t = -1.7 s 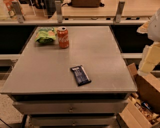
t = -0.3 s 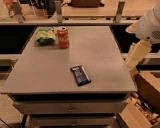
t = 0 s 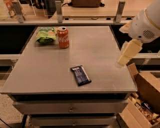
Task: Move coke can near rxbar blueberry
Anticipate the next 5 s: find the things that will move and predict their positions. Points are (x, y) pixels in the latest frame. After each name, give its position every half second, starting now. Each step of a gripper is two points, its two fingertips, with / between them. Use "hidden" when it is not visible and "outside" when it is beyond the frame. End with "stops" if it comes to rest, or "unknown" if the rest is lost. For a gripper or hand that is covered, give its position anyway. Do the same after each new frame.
robot gripper with yellow fingers: (118, 66)/(120, 30) (106, 63)/(112, 33) (95, 60)/(103, 34) (86, 57)/(95, 33) (80, 55)/(91, 31) (74, 53)/(86, 29) (67, 50)/(80, 28) (63, 49)/(77, 27) (60, 48)/(74, 28) (57, 45)/(70, 26) (53, 43)/(66, 25)

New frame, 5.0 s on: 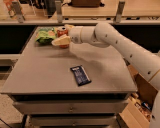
red coke can: (63, 38) (60, 38) (59, 39) (60, 40) (61, 40) (61, 40) (61, 40) (62, 37) (63, 32) (65, 30) (67, 35)
robot gripper with yellow fingers: (53, 43)/(66, 25) (51, 39)/(59, 28) (51, 38)/(57, 29) (53, 39)/(58, 30) (54, 40)/(58, 31) (54, 40)/(58, 31) (54, 39)/(58, 31) (54, 37)/(59, 28) (56, 32)/(60, 23) (57, 30)/(61, 20) (60, 35)/(64, 25)

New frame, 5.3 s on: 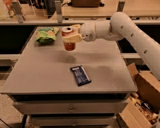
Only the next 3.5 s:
red coke can: (69, 39) (68, 40) (67, 40) (69, 43) (72, 48) (76, 52) (76, 55) (76, 55)
robot gripper with yellow fingers: (62, 39)/(66, 28) (61, 41)/(65, 29) (60, 41)/(64, 30) (62, 44)/(67, 32) (66, 49)/(71, 36) (69, 53)/(74, 40) (70, 56)/(75, 43) (69, 57)/(74, 43)

